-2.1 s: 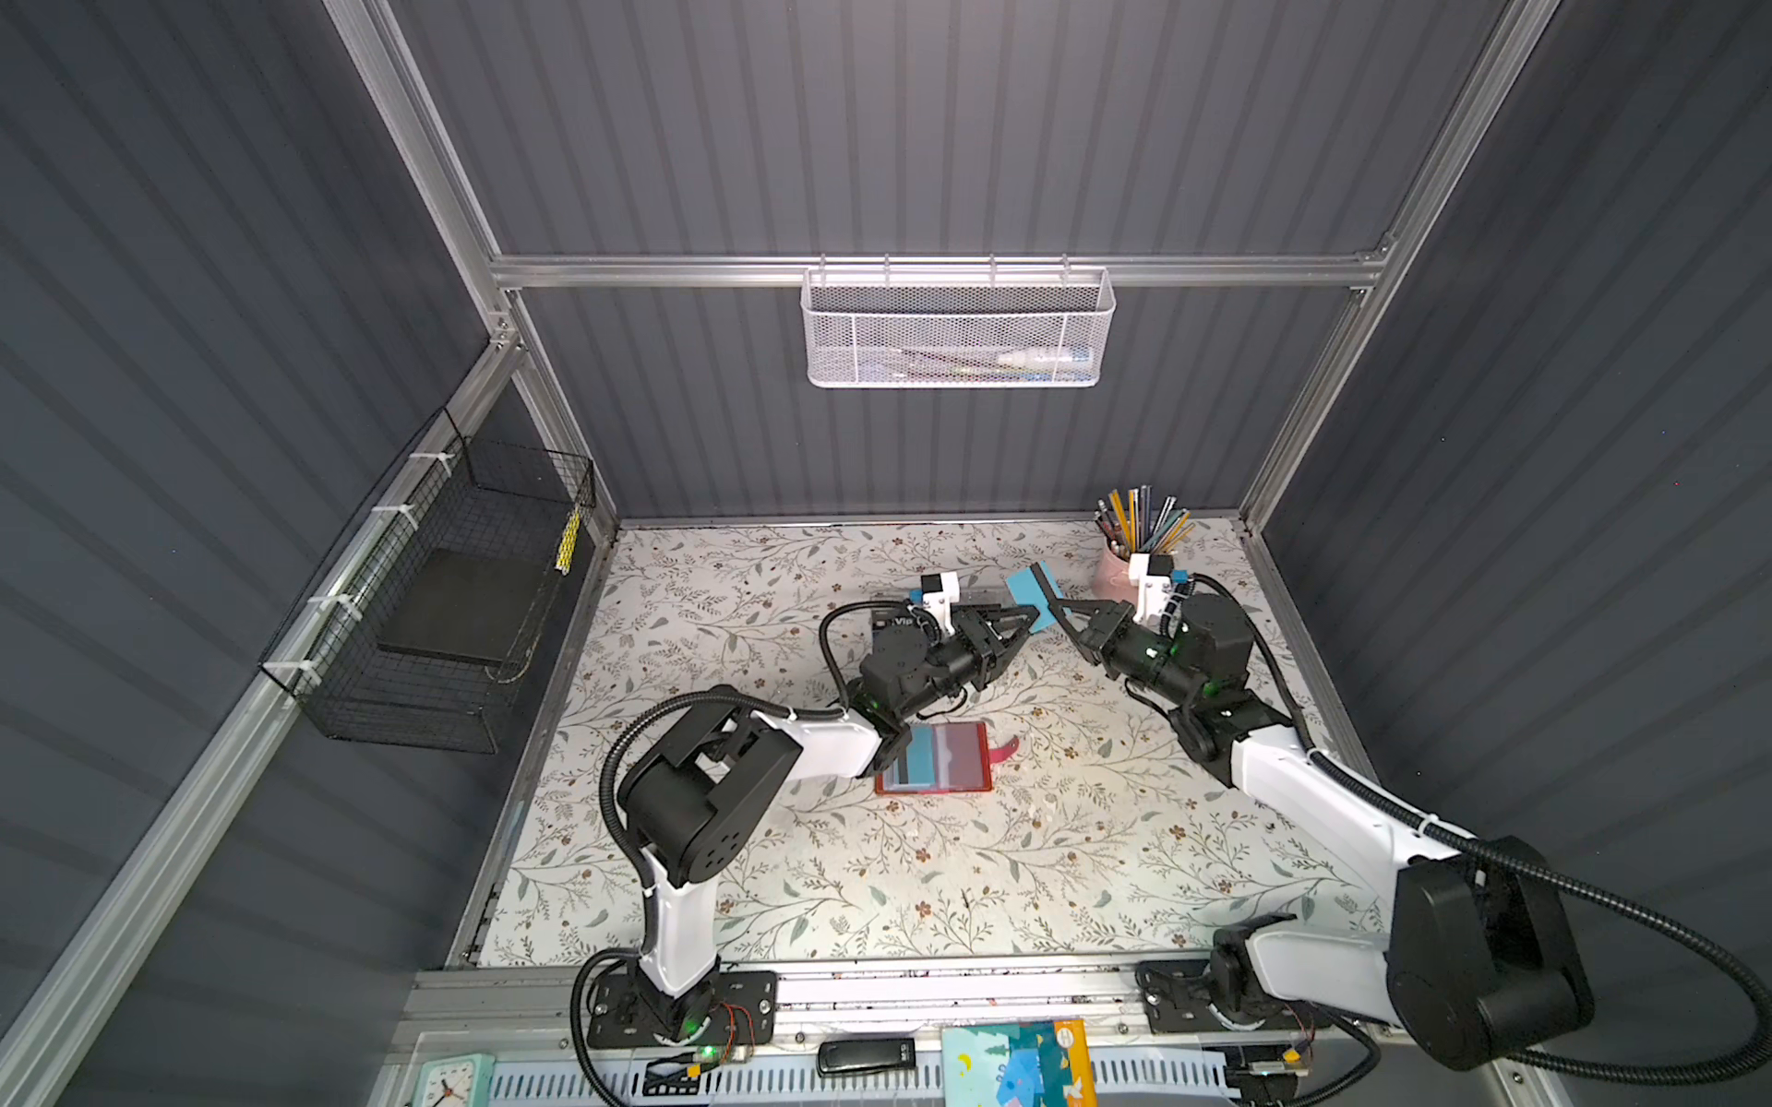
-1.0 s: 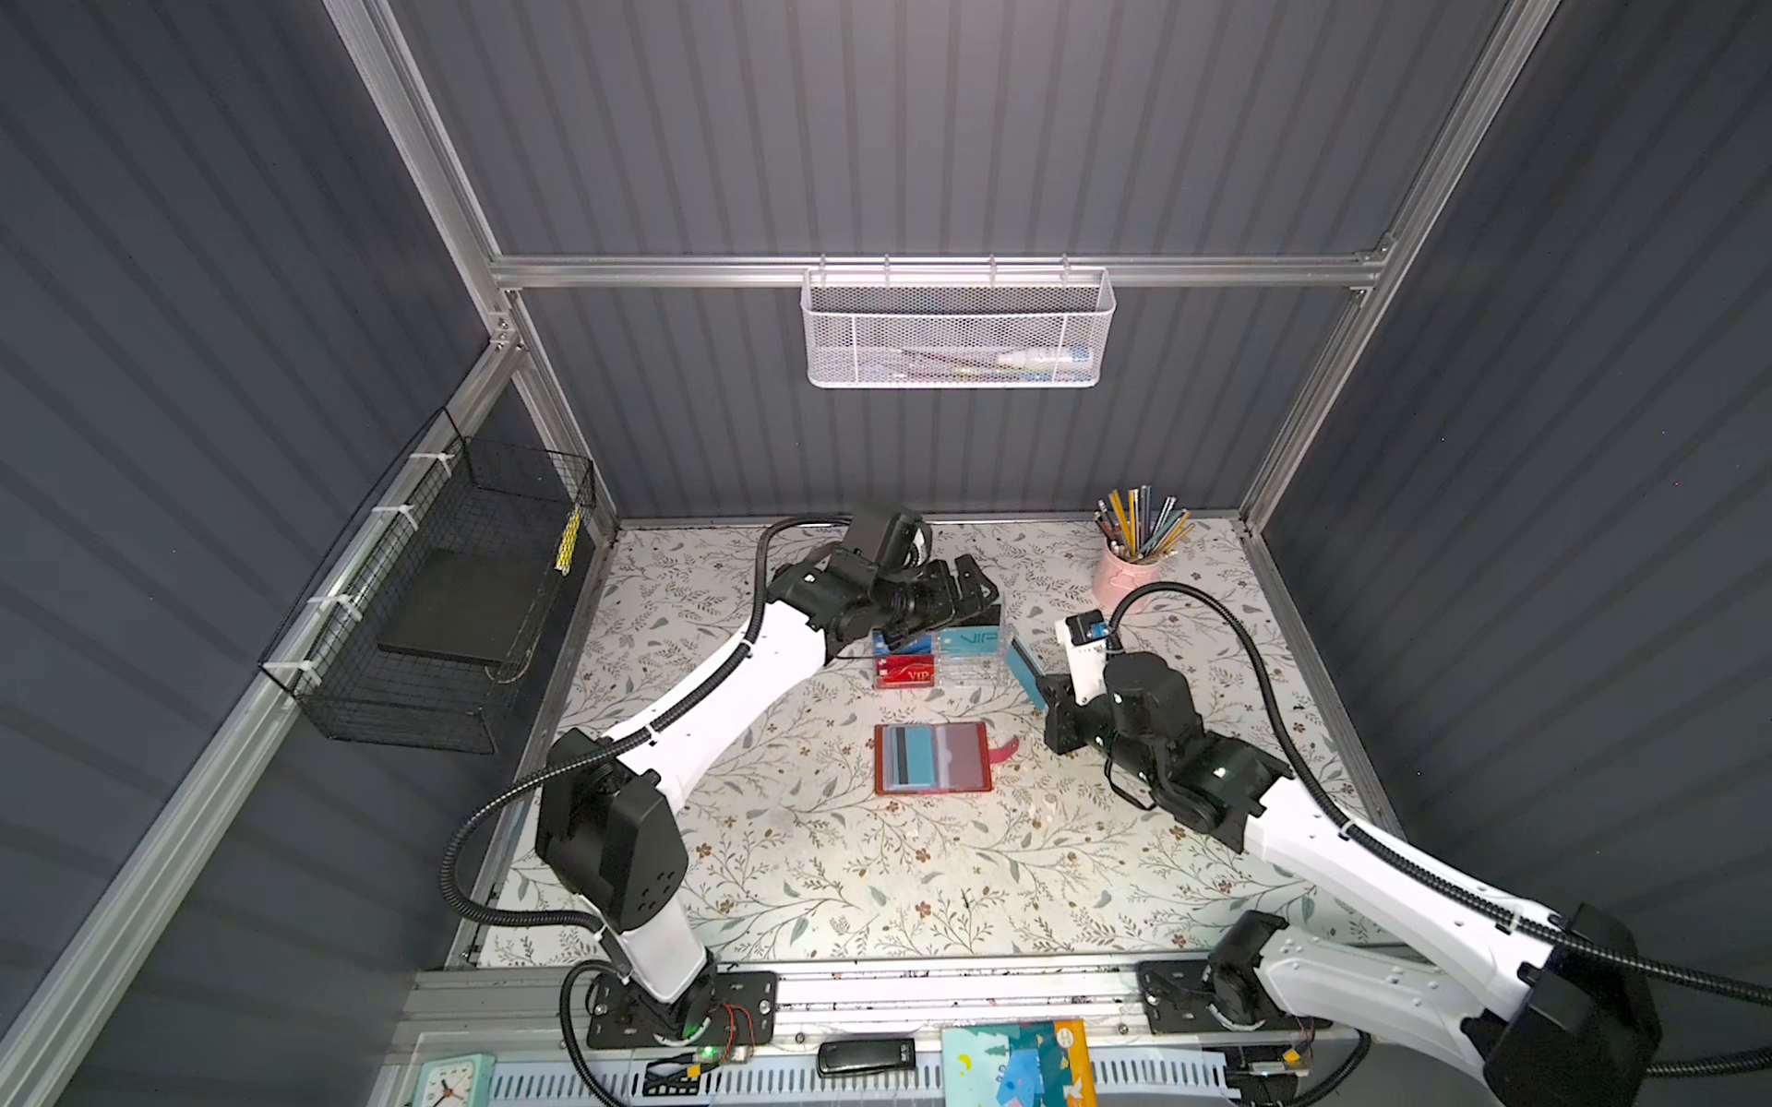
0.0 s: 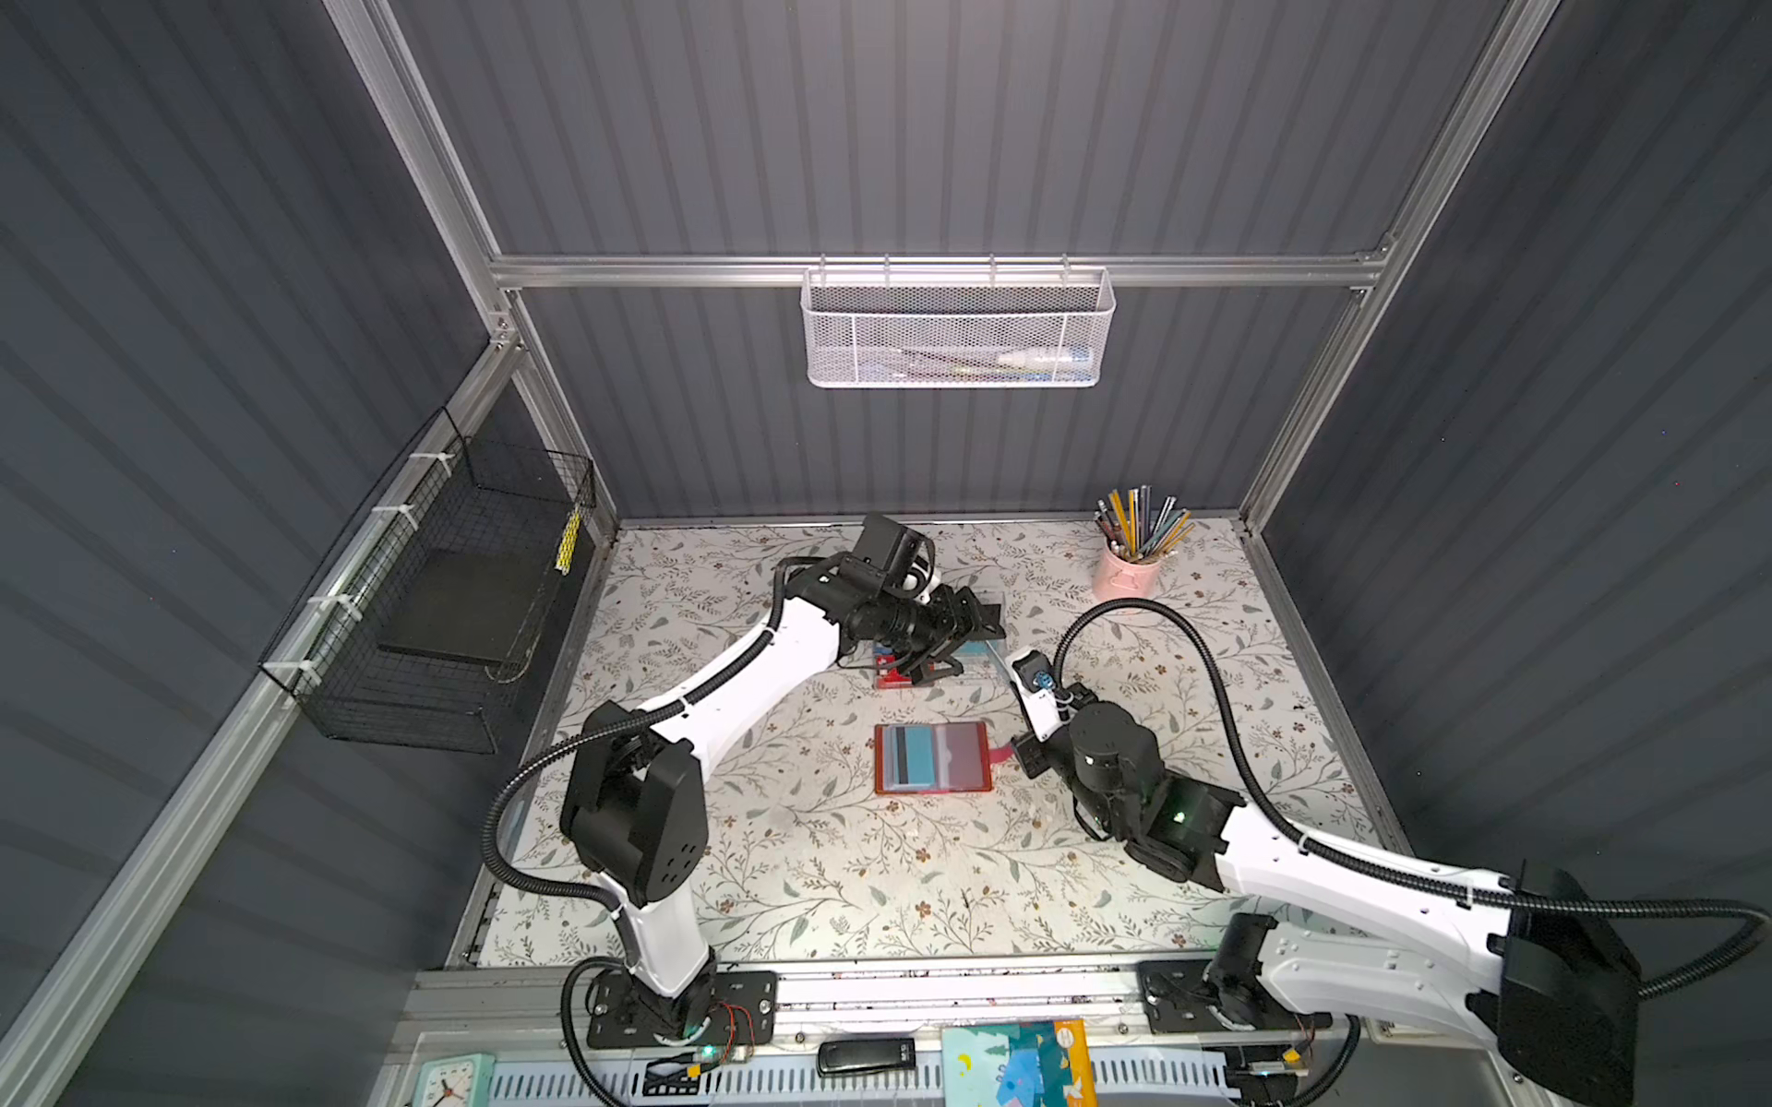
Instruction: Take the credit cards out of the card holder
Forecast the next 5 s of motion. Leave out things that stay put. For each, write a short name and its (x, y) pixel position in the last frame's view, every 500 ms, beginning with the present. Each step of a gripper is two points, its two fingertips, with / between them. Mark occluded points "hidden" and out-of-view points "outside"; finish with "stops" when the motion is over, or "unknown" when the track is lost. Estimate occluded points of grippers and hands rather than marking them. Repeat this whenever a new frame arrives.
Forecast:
robot's left gripper: (964, 666)/(1004, 634) (983, 660)/(1000, 647) (988, 654)/(990, 653) (979, 652)/(981, 651) (953, 638)/(955, 639) (976, 633)/(977, 635) (986, 625)/(987, 627) (988, 623)/(988, 625) (997, 629)/(997, 631) stops
robot's right gripper: (1013, 683)/(1016, 681) (1009, 687)/(1012, 685) (1001, 693)/(1009, 686) (996, 704)/(1064, 669) (1067, 702)/(1146, 691) (1073, 709)/(1148, 704) (1076, 714)/(1148, 712) (1075, 721)/(1144, 720) stops

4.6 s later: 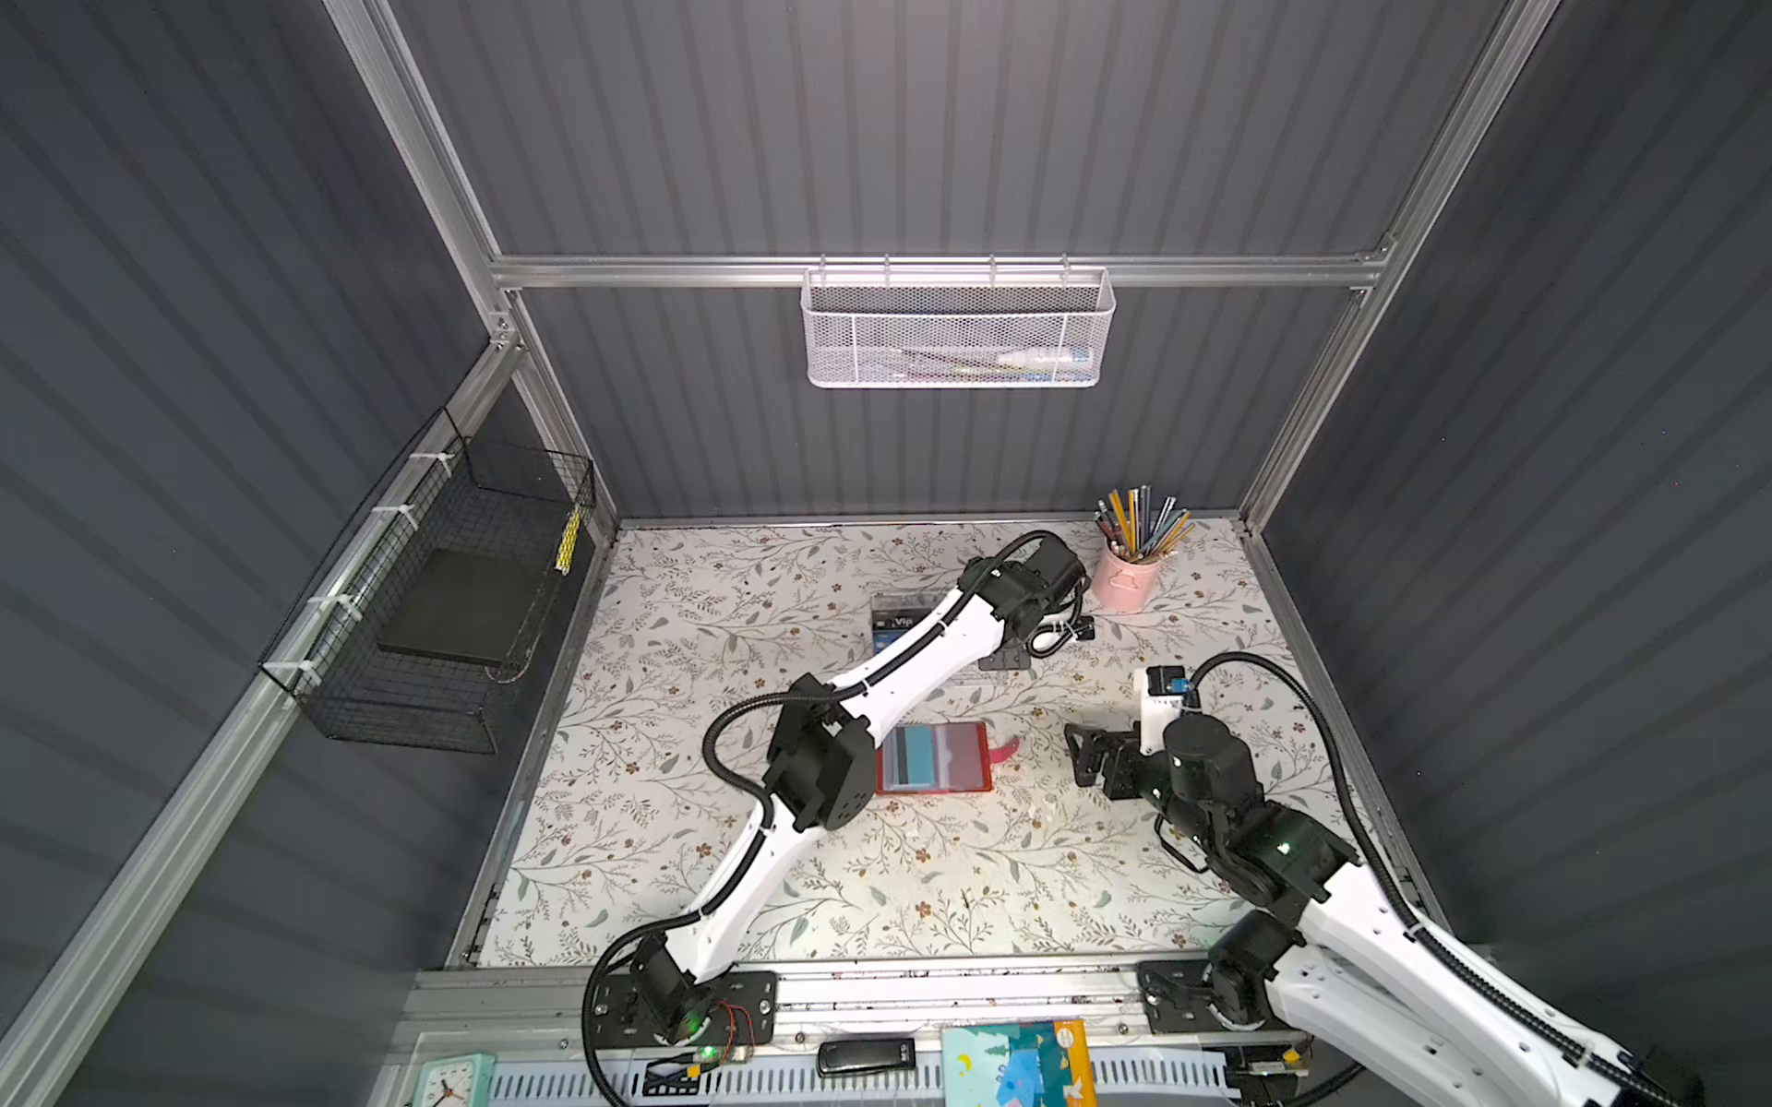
robot's left gripper: (997, 637)/(997, 639) (992, 637)/(992, 639) (988, 637)/(988, 639) (988, 638)/(988, 640) (989, 637)/(989, 638) (989, 637)/(988, 640) (990, 639)/(989, 649) (997, 628)/(996, 640) (1001, 605)/(1001, 619) (889, 548)/(917, 573) (823, 626)/(894, 646)
robot's right gripper: (1068, 726)/(1135, 725) (1065, 727)/(1131, 725) (1062, 730)/(1127, 727) (1062, 730)/(1126, 726) (1063, 731)/(1126, 727) (1063, 731)/(1126, 727) (1062, 732)/(1124, 728) (1061, 732)/(1123, 728) (1061, 731)/(1123, 727) (1040, 704)/(1106, 702) (977, 649)/(1041, 644)

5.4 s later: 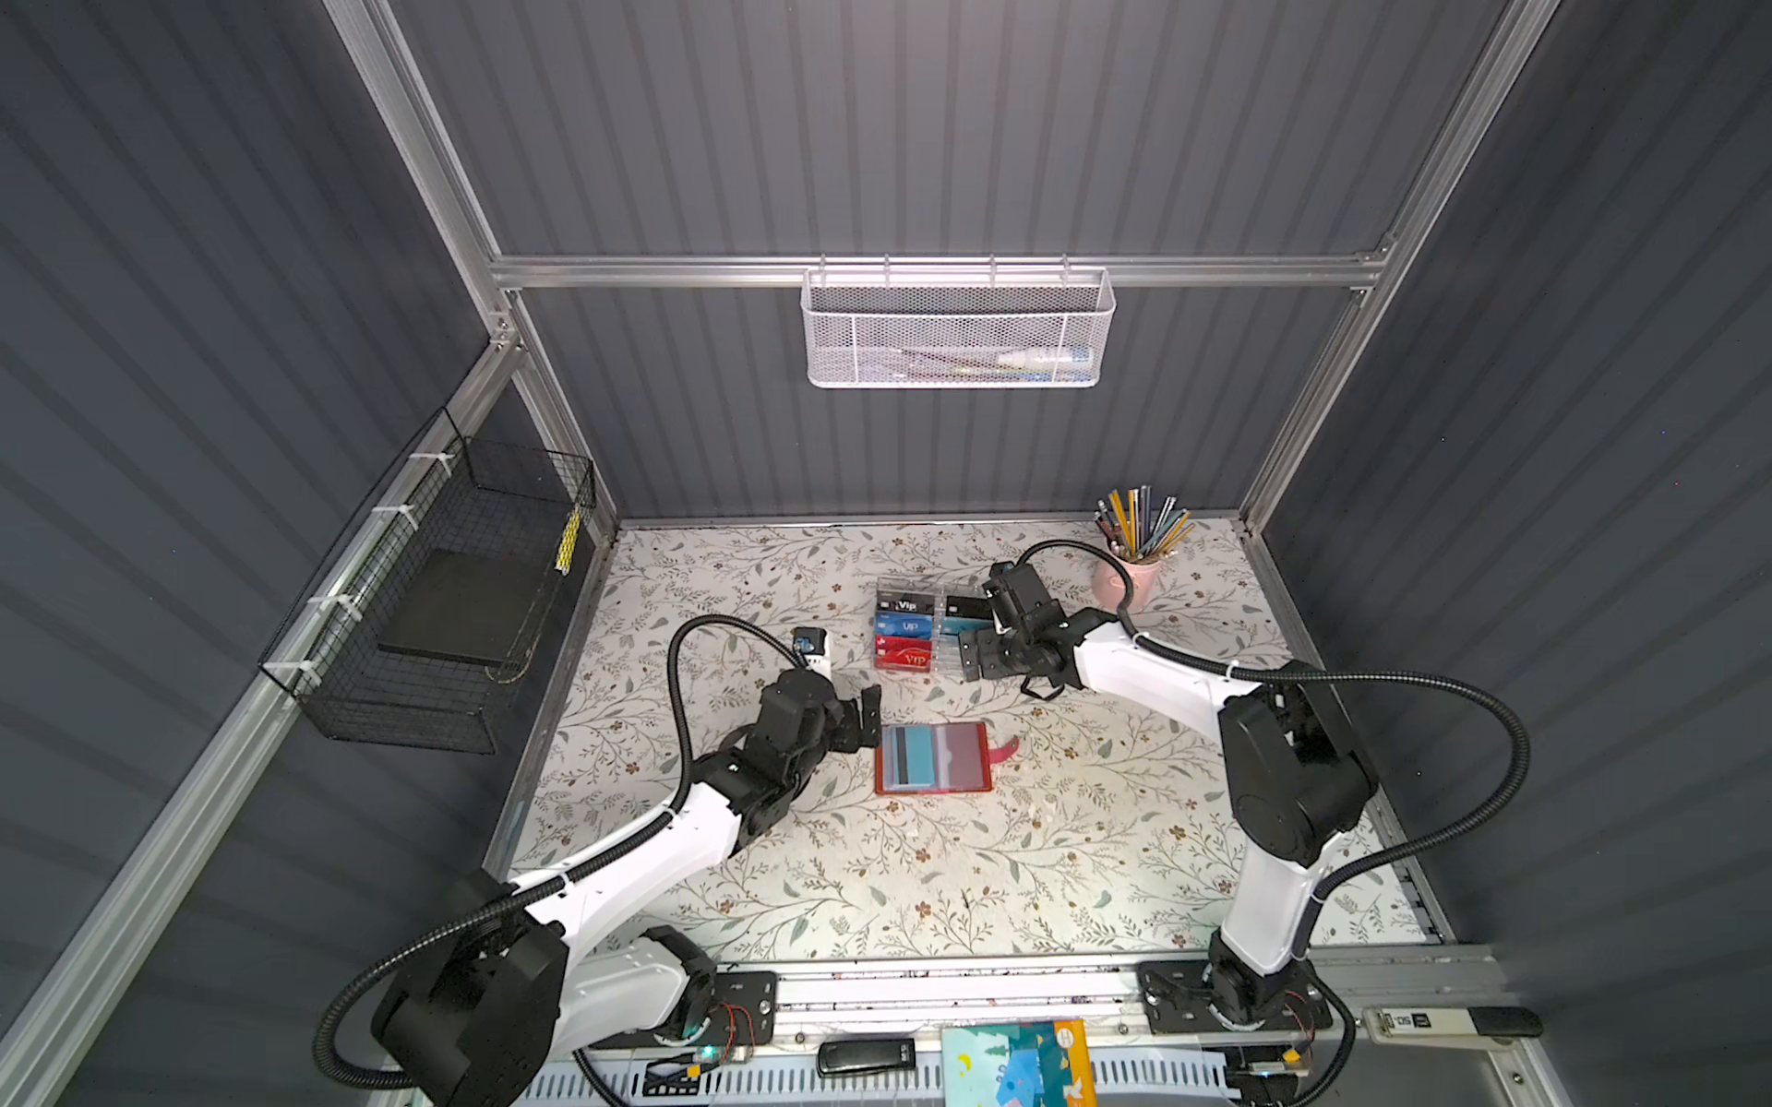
robot's left gripper: (810, 685)/(878, 690) (811, 677)/(880, 679) (815, 677)/(883, 679) (817, 677)/(885, 680) (819, 684)/(886, 683) (836, 716)/(895, 708) (864, 741)/(911, 722) (890, 744)/(930, 719) stops
robot's right gripper: (964, 654)/(1027, 644) (962, 643)/(1024, 633) (965, 630)/(1027, 623) (966, 623)/(1029, 617) (982, 635)/(1048, 631) (945, 738)/(1010, 721) (922, 766)/(978, 761) (919, 785)/(951, 786) (918, 775)/(939, 780) stops

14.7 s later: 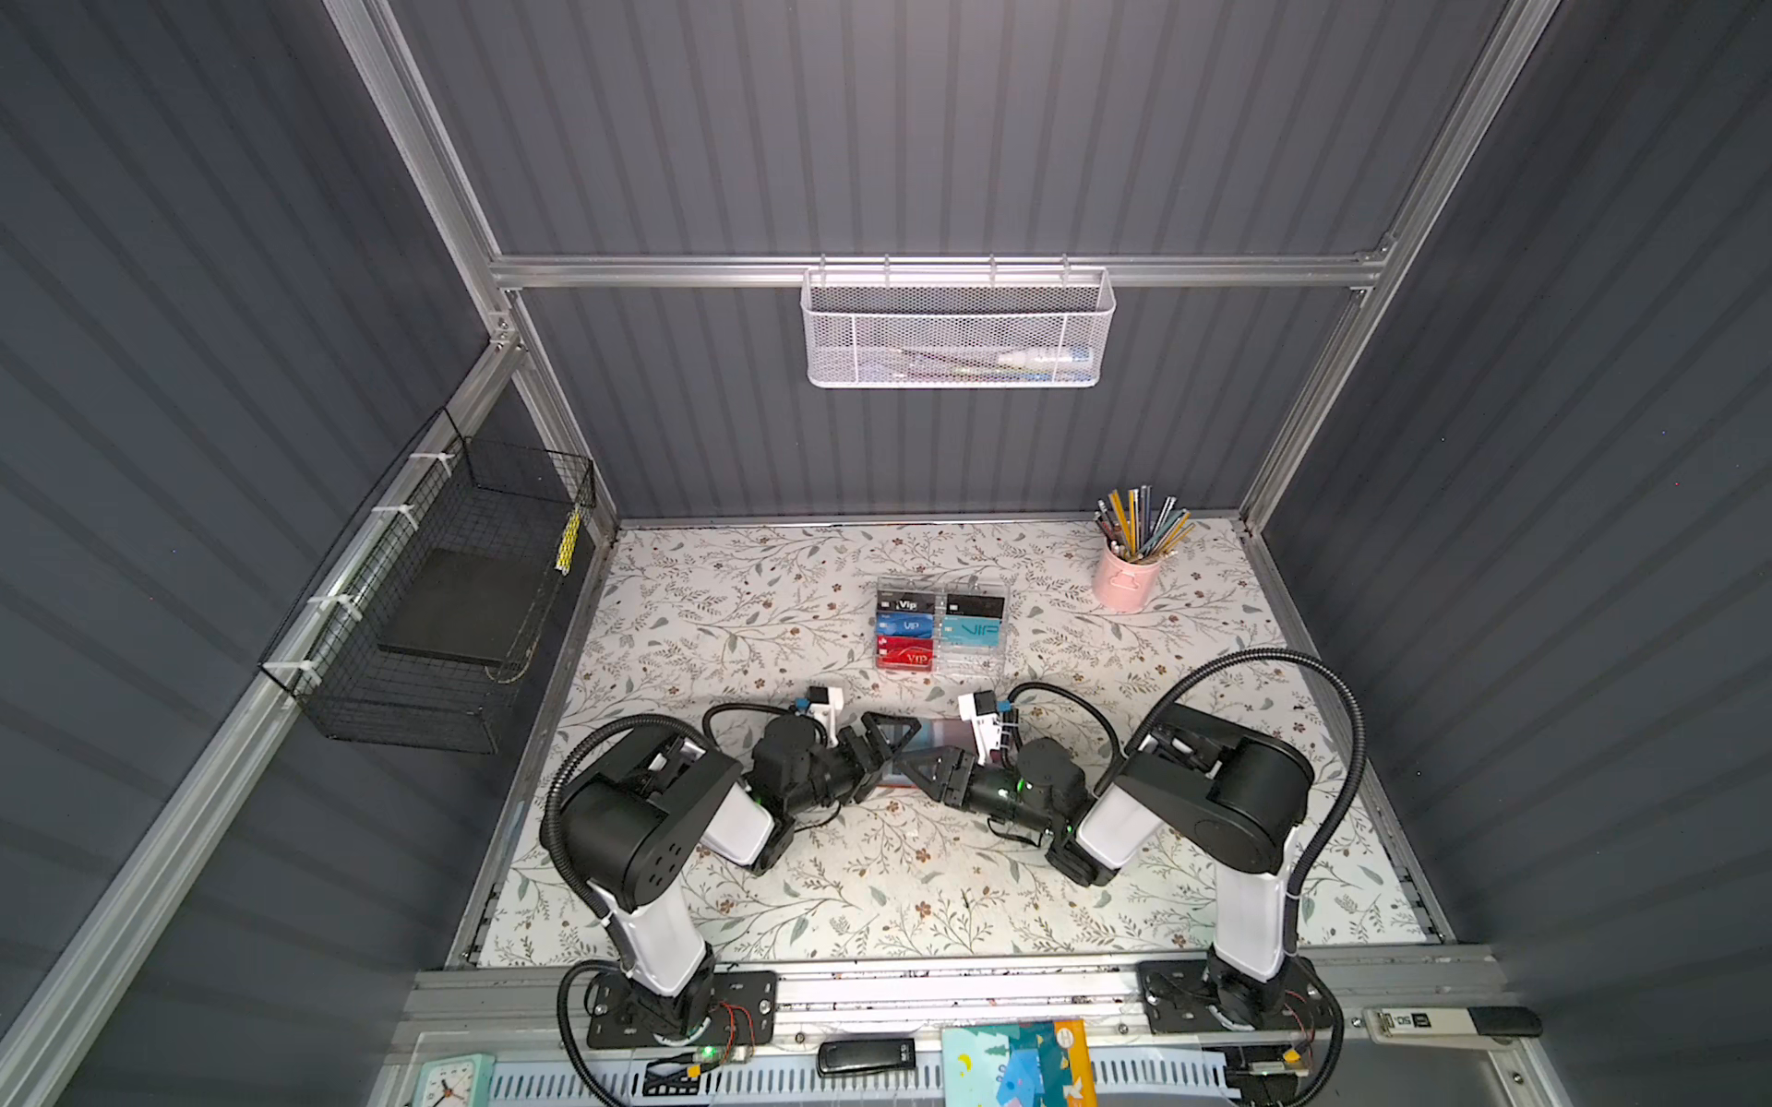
robot's right gripper: (894, 761)/(906, 766) (923, 770)/(937, 777) (927, 742)/(939, 750) (914, 735)/(929, 743) (916, 736)/(932, 746) (916, 733)/(931, 744) (917, 735)/(932, 745) (917, 744)/(932, 752) stops

